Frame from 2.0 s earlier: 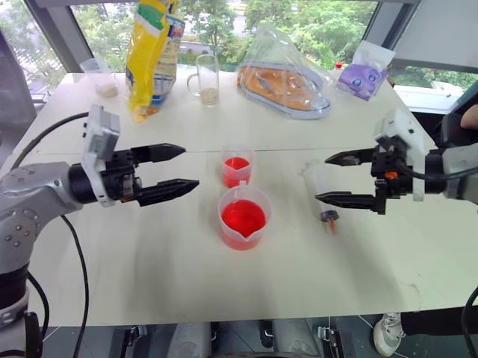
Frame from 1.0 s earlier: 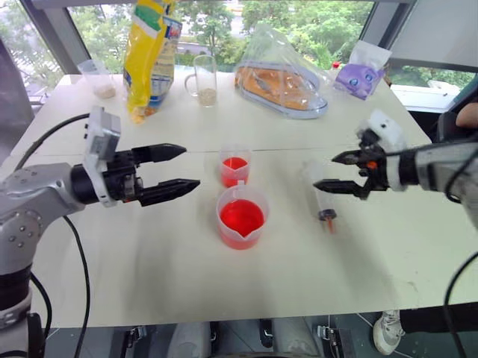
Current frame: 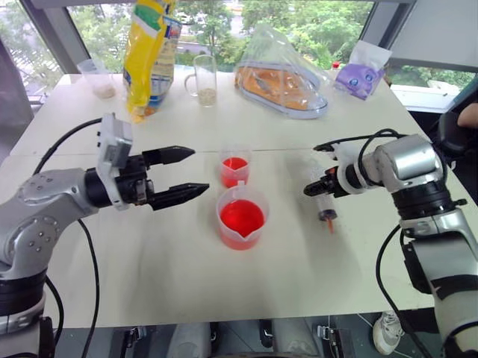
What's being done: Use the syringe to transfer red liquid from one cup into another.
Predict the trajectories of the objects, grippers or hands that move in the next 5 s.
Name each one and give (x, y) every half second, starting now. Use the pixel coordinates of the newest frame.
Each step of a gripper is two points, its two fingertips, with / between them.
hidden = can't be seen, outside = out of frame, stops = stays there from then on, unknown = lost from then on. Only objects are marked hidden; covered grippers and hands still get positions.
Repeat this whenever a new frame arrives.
clear plastic syringe: (320, 192) (315, 169) (273, 86) (242, 157) (240, 192) (240, 192) (240, 192) (241, 195) (240, 189) stops
left gripper: (196, 151)/(210, 185) (196, 148)/(210, 182) (203, 127)/(214, 163) (211, 122)/(218, 159) (220, 148)/(225, 184) (223, 157)/(230, 198) (226, 156)/(233, 192) (232, 170)/(234, 175) (232, 159)/(235, 164) (232, 155)/(234, 160) (229, 148)/(232, 161)
right gripper: (323, 178)/(303, 192) (317, 161)/(300, 169) (275, 81)/(252, 99) (245, 148)/(226, 171) (242, 180)/(228, 201) stops

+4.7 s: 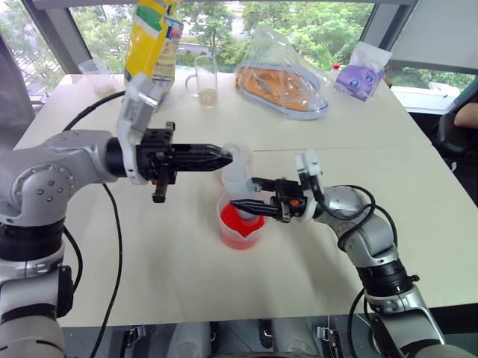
clear plastic syringe: (239, 186) (236, 188) (234, 189) (233, 182) (238, 128) (239, 69) (237, 83) (235, 97) (233, 107) stops
left gripper: (231, 154)/(233, 160) (227, 145)/(231, 162) (223, 136)/(229, 164) (207, 132)/(214, 165) (180, 128)/(190, 158) (176, 112)/(189, 140) (200, 88)/(209, 106) (223, 64)/(229, 73) (236, 53)/(240, 57) (234, 63)/(237, 67) (229, 66)/(237, 74)
right gripper: (243, 179)/(229, 201) (241, 181)/(227, 205) (239, 183)/(224, 208) (238, 177)/(222, 202) (243, 124)/(224, 144) (245, 68)/(222, 82) (242, 81)/(222, 95) (239, 95)/(221, 108) (237, 104)/(219, 117) (234, 106)/(216, 120) (236, 102)/(217, 116)

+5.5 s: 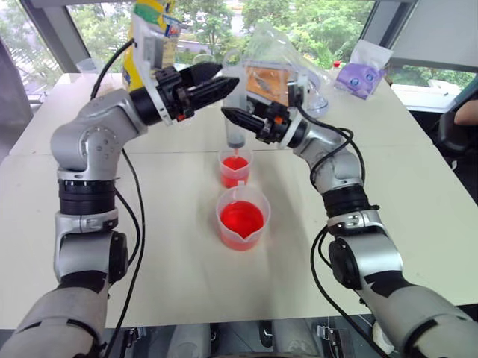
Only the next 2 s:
clear plastic syringe: (235, 101) (252, 97) (275, 91) (310, 163) (320, 193)
left gripper: (223, 66)/(240, 80) (203, 90)/(223, 111) (188, 124)/(202, 150) (188, 137)/(202, 164) (189, 146)/(203, 175)
right gripper: (240, 96)/(221, 110) (257, 92)/(237, 102) (281, 86)/(260, 93) (313, 155)/(294, 162) (326, 163)/(304, 175)

